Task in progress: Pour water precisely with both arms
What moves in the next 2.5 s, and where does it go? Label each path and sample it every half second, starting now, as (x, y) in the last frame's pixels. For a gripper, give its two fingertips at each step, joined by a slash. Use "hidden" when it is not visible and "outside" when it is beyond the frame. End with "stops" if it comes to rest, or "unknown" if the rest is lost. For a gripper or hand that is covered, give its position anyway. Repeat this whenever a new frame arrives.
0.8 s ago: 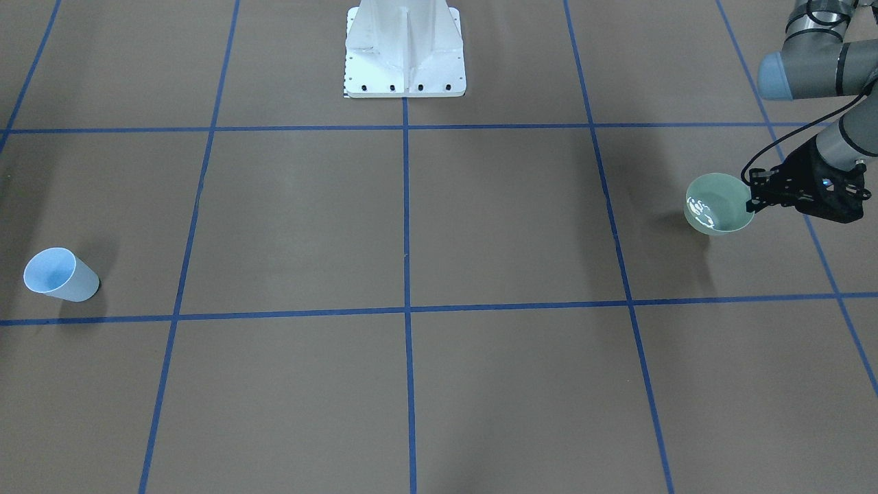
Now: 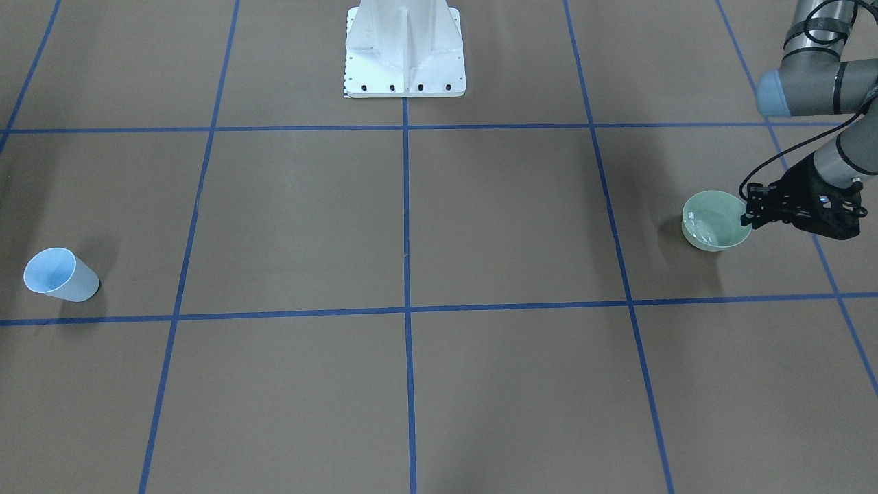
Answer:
robot's left gripper: (749, 227)/(742, 225) (792, 230)/(750, 220) outside/(831, 210) outside outside outside

